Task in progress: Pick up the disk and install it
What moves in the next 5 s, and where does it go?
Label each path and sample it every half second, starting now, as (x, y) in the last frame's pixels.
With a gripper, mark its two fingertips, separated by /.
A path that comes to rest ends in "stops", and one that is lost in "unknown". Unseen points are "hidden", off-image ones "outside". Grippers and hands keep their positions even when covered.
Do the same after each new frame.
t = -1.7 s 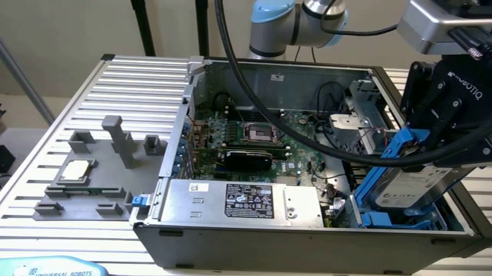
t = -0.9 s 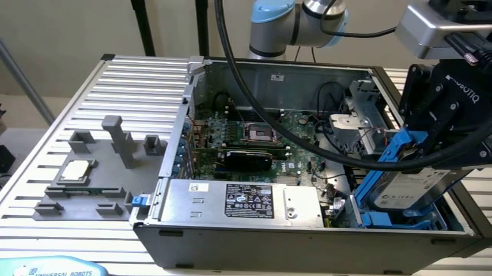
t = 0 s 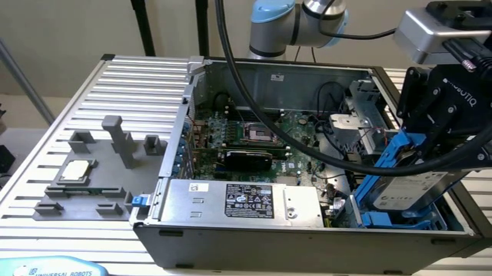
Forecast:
hard disk in blue caddy: (406, 177) (404, 179) (403, 181) (402, 182) (400, 185) (396, 192) (391, 199) (386, 206) (384, 211) stops

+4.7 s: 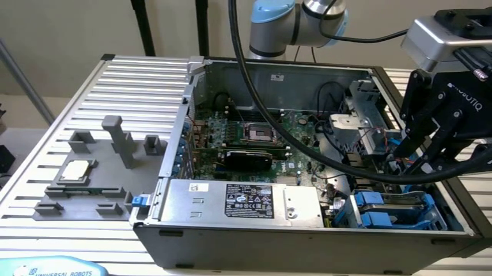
gripper: (401, 157)/(412, 175) (404, 156)/(415, 175) (413, 153)/(424, 172) (418, 150)/(429, 168) (419, 149)/(430, 166) (423, 152)/(434, 169) (421, 156)/(432, 172) (420, 161)/(431, 178) (417, 165)/(428, 182) (412, 168)/(423, 185) (404, 169)/(414, 186)

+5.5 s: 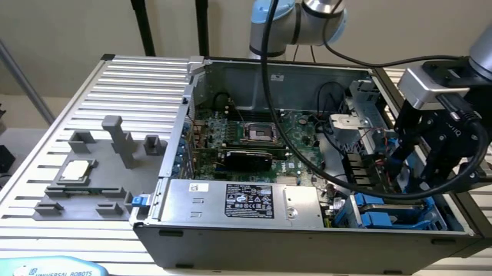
gripper: (398, 165)/(412, 190) (395, 164)/(411, 192) (400, 161)/(418, 191) (406, 166)/(424, 197) (415, 171)/(434, 203) (426, 174)/(446, 207) (432, 178)/(453, 211) (431, 183)/(453, 216) (424, 185)/(446, 218) (423, 191)/(439, 214) (421, 191)/(437, 213)

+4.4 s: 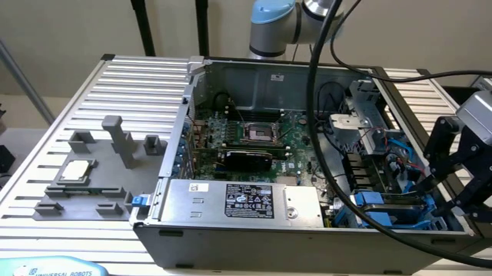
gripper: (423, 189)/(441, 216) (422, 191)/(438, 214) (419, 189)/(435, 211) (416, 186)/(432, 208) (415, 184)/(431, 205) (415, 184)/(430, 203) (417, 187)/(427, 200) (419, 190)/(422, 194) (409, 189)/(412, 193) (400, 189)/(403, 193) (400, 189)/(403, 194)

